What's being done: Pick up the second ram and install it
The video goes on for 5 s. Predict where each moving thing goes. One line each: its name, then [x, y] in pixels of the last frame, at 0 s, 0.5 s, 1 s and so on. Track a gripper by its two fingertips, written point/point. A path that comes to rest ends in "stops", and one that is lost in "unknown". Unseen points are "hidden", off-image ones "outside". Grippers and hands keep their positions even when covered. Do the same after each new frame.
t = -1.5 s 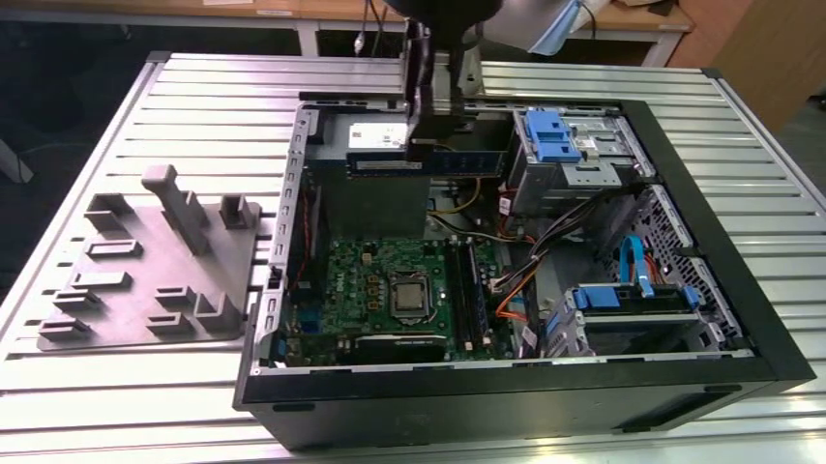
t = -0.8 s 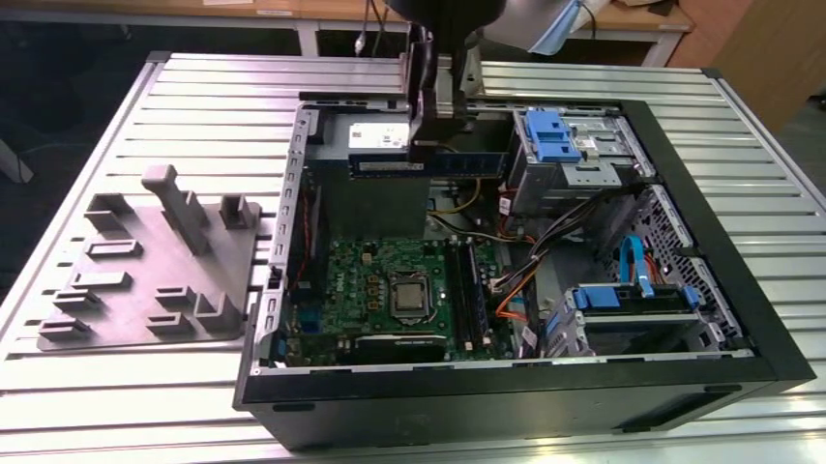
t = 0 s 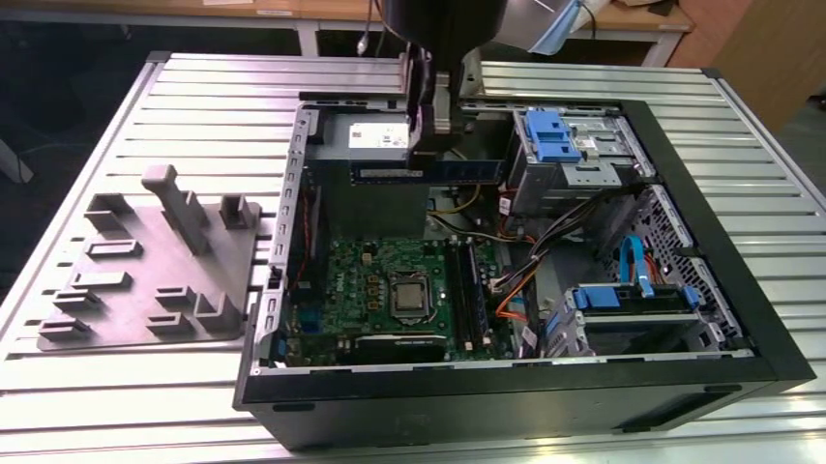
dark blue RAM stick: [427, 173] [427, 179] [426, 186] [425, 193] [425, 200] [425, 206] [425, 211] [425, 217] stops
gripper: [420, 177]/[420, 178] [419, 183]/[420, 185] [419, 190]/[419, 191] [419, 197]/[419, 198] [420, 204]/[420, 205] [421, 210]/[421, 211] [421, 217]/[421, 218] [421, 222]/[421, 223] stops

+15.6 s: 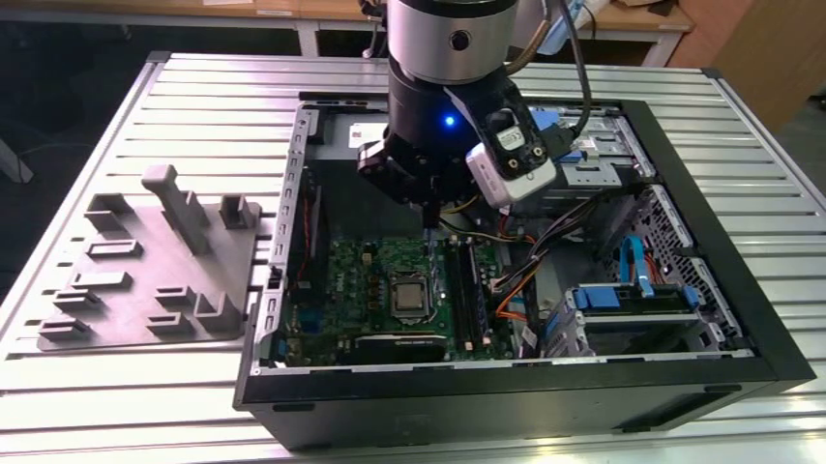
dark blue RAM stick: [430, 232] [434, 233] [440, 234] [448, 237] [451, 241] [455, 245] [458, 247] [462, 250] [466, 253] [469, 259] [469, 264]
gripper: [433, 230]/[432, 230] [436, 230]/[435, 230] [443, 230]/[441, 231] [448, 232]/[447, 233] [451, 236]/[450, 236] [456, 238]/[454, 238] [459, 240]/[457, 240] [462, 242]/[461, 242] [467, 245]/[466, 245] [470, 249]/[469, 249] [471, 253]/[470, 253]

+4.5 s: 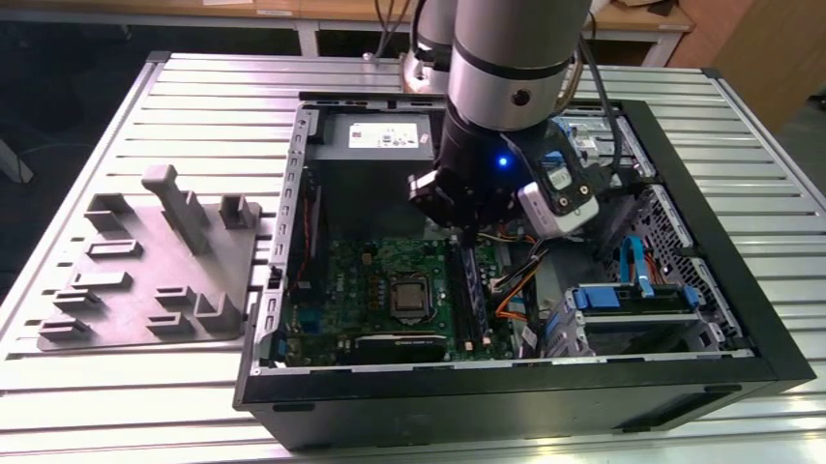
dark blue RAM stick: [469, 259] [469, 264] [469, 269] [468, 273] [468, 276] [466, 278] [465, 280] stops
gripper: [470, 249]/[469, 249] [471, 253]/[470, 253] [471, 257]/[470, 257] [470, 261]/[469, 261] [469, 265]/[468, 265] [468, 268]/[467, 268] stops

